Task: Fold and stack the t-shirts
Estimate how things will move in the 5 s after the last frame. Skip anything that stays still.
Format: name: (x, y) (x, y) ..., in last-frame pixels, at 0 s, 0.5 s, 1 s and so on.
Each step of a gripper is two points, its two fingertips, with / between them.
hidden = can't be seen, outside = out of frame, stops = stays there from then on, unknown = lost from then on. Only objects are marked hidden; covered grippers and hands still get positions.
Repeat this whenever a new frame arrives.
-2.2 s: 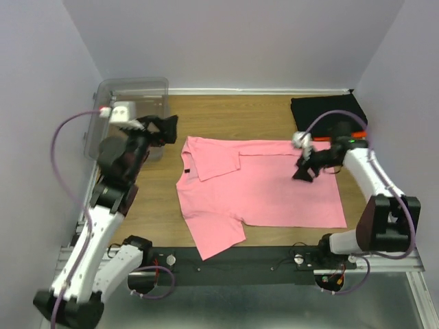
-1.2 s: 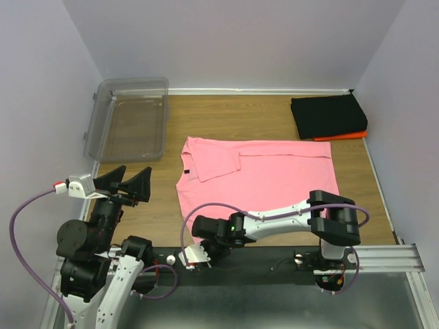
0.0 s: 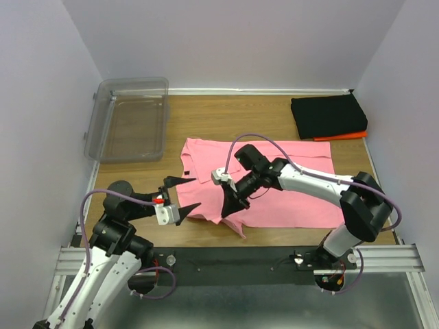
robot's left gripper: (197, 180)/(202, 202) (223, 204)/(219, 223) (225, 207)/(224, 215) (223, 201)/(222, 209) (222, 203)/(222, 208) (223, 207)/(223, 207) stops
robot's right gripper: (222, 216)/(222, 216) (224, 210)/(224, 210) (224, 207)/(224, 207) (225, 206)/(225, 206) (226, 205)/(226, 205) (230, 208)/(226, 194) (304, 193)/(309, 172) (343, 225)/(344, 210) (347, 230)/(347, 218) (345, 232)/(345, 221) (345, 226)/(345, 222)

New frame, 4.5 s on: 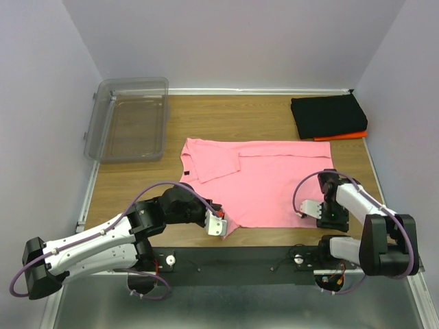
pink t-shirt: (257, 184) (257, 184) (257, 183) (256, 183) (256, 181) (256, 179) (257, 176) (258, 173) stops
robot's left gripper: (222, 207)/(222, 207) (222, 207)/(222, 207) (221, 207)/(221, 207) (218, 200)/(218, 200) (215, 196)/(215, 196) (211, 187)/(211, 187) (209, 178)/(209, 178) (208, 171)/(208, 171) (207, 163)/(207, 163) (206, 158)/(206, 158) (206, 157)/(206, 157)
robot's right gripper: (345, 232)/(345, 221) (345, 226)/(345, 222) (342, 221)/(342, 221) (333, 210)/(333, 210) (335, 199)/(335, 199) (338, 197)/(338, 197) (341, 198)/(341, 198) (341, 194)/(341, 194) (341, 191)/(341, 191) (341, 187)/(341, 187) (341, 183)/(341, 183)

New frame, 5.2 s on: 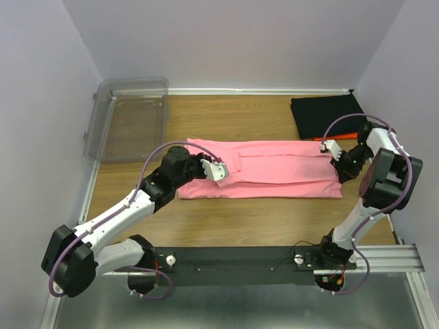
robot's left gripper: (207, 156)/(207, 156) (209, 153)/(209, 153) (210, 151)/(210, 151) (209, 151)/(209, 151) (212, 149)/(212, 149) (215, 145)/(215, 145) (217, 143)/(217, 143) (219, 142)/(219, 142) (219, 141)/(219, 141) stops
robot's right gripper: (340, 182)/(340, 182) (340, 181)/(340, 181) (340, 181)/(340, 181) (340, 180)/(340, 180) (340, 180)/(340, 180) (340, 180)/(340, 180) (340, 180)/(340, 180) (340, 181)/(340, 181) (340, 181)/(340, 181) (337, 172)/(341, 166) (331, 177)/(336, 170)

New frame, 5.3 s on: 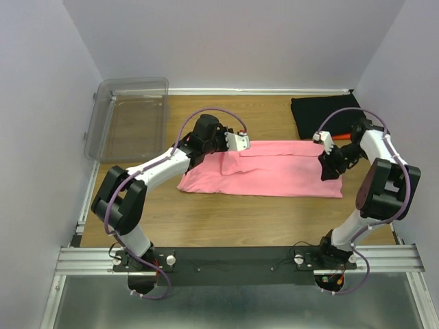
robot's left gripper: (224, 134)/(225, 139) (177, 102)/(199, 115) (134, 146)/(161, 150) (134, 147)/(161, 150) (145, 147)/(170, 150) (186, 190)/(198, 182) (189, 196)/(198, 188) (181, 176)/(181, 176) (175, 175)/(187, 166) (160, 151)/(176, 152) (166, 159)/(182, 161)
robot's right gripper: (321, 179)/(324, 173) (254, 182)/(255, 172) (223, 176)/(226, 167) (227, 164)/(227, 164) (252, 145)/(269, 133) (252, 147)/(263, 135) (253, 150)/(263, 139) (256, 147)/(266, 136) (252, 144)/(260, 132) (208, 141)/(217, 134) (211, 140)/(217, 136)

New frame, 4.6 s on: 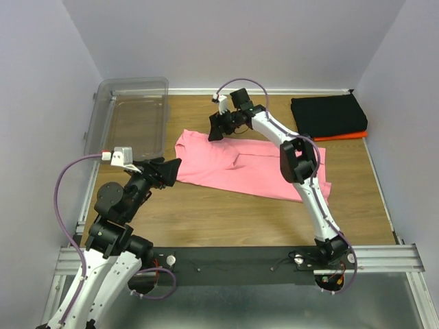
pink t-shirt: (252, 167) (252, 167) (259, 164) (269, 160) (278, 156) (277, 156) (264, 156) (242, 159) (242, 159) (239, 161) (235, 173)
robot's left gripper: (164, 157)/(180, 158) (165, 159)/(181, 161) (166, 160)/(181, 162) (181, 167)/(194, 165) (215, 169)/(225, 162) (233, 150)/(234, 149) (215, 152)/(215, 152) (188, 152)/(203, 148) (160, 124)/(183, 127) (156, 146)/(178, 147) (159, 150)/(180, 152)
robot's right gripper: (209, 140)/(218, 134) (211, 142)/(214, 139) (218, 135)/(218, 135) (253, 114)/(261, 114) (259, 121)/(273, 109) (269, 148)/(282, 134) (271, 146)/(285, 132) (263, 172)/(269, 154) (245, 212)/(248, 193) (246, 199)/(246, 197) (223, 230)/(224, 215)

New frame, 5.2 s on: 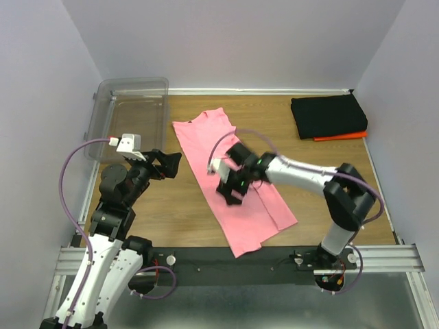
pink t-shirt: (233, 180) (233, 180) (233, 180) (241, 175) (250, 169) stops
robot's left gripper: (159, 151)/(180, 153) (162, 154)/(182, 156) (162, 154)/(182, 156) (163, 155)/(182, 156) (168, 154)/(187, 155) (170, 150)/(189, 154) stops
robot's right gripper: (227, 204)/(232, 189) (231, 135)/(242, 132) (223, 126)/(229, 126) (230, 125)/(230, 125) (263, 120)/(263, 120) (270, 117)/(275, 119) (272, 121)/(276, 123) (273, 122)/(273, 122) (265, 121)/(265, 121) (240, 122)/(244, 122) (262, 114)/(262, 114)

